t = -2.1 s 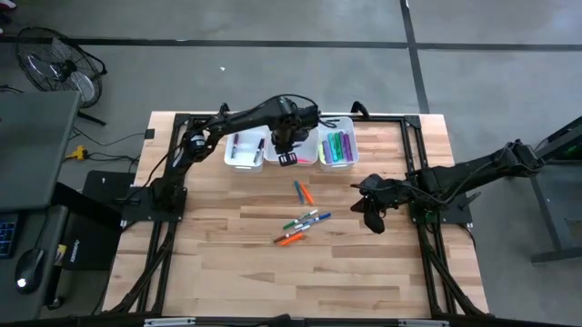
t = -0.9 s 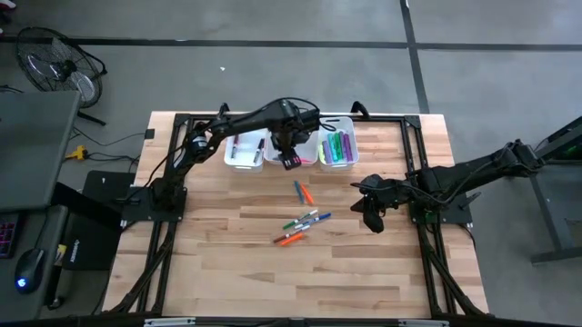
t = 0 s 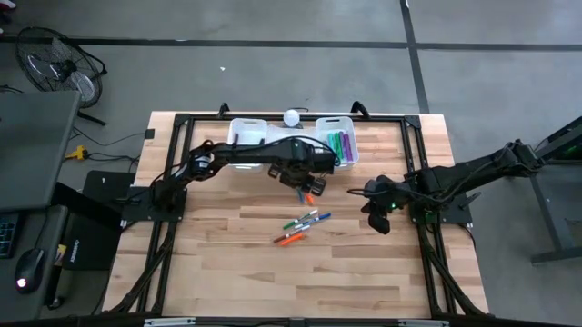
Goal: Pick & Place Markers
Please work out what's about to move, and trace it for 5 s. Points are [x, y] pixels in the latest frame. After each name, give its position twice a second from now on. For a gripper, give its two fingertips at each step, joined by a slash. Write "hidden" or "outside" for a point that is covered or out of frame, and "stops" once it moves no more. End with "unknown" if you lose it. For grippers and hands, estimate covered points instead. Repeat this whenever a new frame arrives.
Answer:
robot's left gripper: [293, 184]/[301, 187] [295, 191]/[304, 192] [295, 194]/[304, 194] [295, 191]/[304, 191] [294, 188]/[302, 188] [291, 193]/[300, 193] [290, 193]/[298, 194] [289, 195]/[297, 199] [292, 197]/[296, 200] [295, 198]/[296, 199] [295, 201]/[295, 202]
robot's right gripper: [361, 211]/[361, 211] [375, 207]/[375, 207] [380, 203]/[380, 203] stops

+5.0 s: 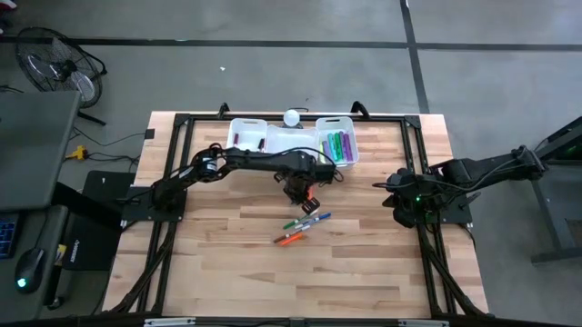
white plastic bin: [291, 145] [291, 145] [291, 145] [291, 145] [291, 145] [291, 145] [291, 145] [291, 149] [291, 154] stops
robot's left gripper: [295, 201]/[295, 202] [301, 180]/[302, 181] [287, 161]/[288, 162] [282, 146]/[283, 148] [283, 148]/[283, 149] [290, 149]/[290, 151] [290, 153]/[290, 154] [291, 156]/[292, 161] [293, 163]/[294, 171] [294, 152]/[295, 160] [294, 169]/[300, 174]

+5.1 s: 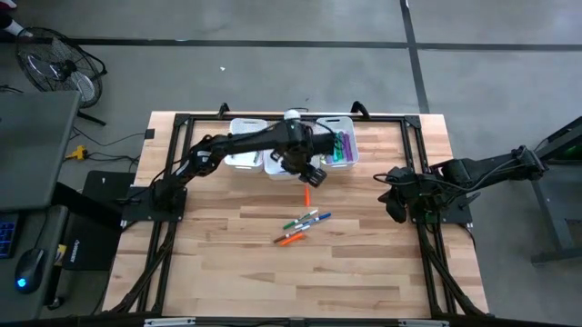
robot's left gripper: [296, 174]/[302, 179] [304, 188]/[314, 192] [306, 196]/[321, 200] [302, 195]/[316, 197] [302, 195]/[315, 196] [302, 200]/[315, 201] [305, 199]/[313, 200] [307, 200]/[310, 200] [307, 200]/[310, 201] [303, 202]/[305, 204] [291, 182]/[293, 184]

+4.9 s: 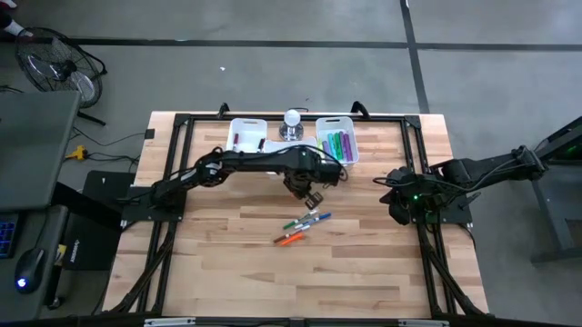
robot's left gripper: [294, 188]/[296, 190] [288, 162]/[289, 164] [288, 161]/[289, 164] [288, 162]/[289, 164] [287, 158]/[290, 164] [290, 164]/[295, 170] [297, 192]/[301, 199] [297, 198]/[304, 210] [301, 205]/[308, 216] stops

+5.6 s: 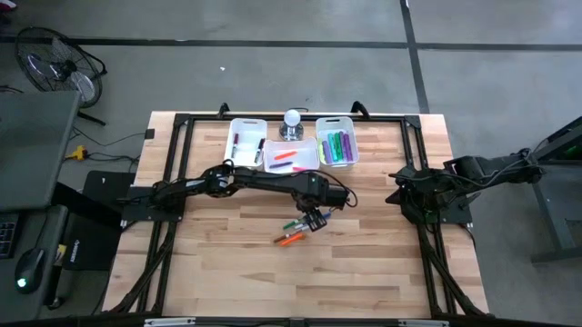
green-capped marker: [300, 220] [300, 220] [300, 220] [296, 213] [296, 213] [295, 213] [295, 213] [292, 213] [288, 209] [286, 180] [273, 156]
robot's left gripper: [302, 202]/[308, 214] [303, 203]/[309, 215] [303, 203]/[309, 216] [300, 208]/[306, 220] [300, 207]/[306, 219] [299, 208]/[303, 215] [297, 210]/[297, 212] [295, 211]/[296, 212] [292, 208]/[293, 209] [292, 181]/[293, 182] [279, 136]/[280, 137]

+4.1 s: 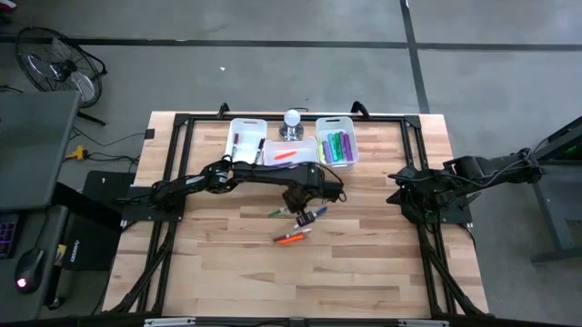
green-capped marker: [286, 208] [286, 174] [269, 151] [252, 137] [239, 144] [241, 145] [244, 150] [240, 153] stops
robot's left gripper: [289, 205]/[290, 206] [290, 170]/[291, 171] [275, 130]/[276, 130] [254, 134]/[255, 134] [240, 142]/[241, 142] [240, 142]/[242, 143] [240, 140]/[249, 146] [254, 126]/[264, 133] [284, 167]/[293, 177] [301, 192]/[309, 202] [301, 203]/[309, 213]

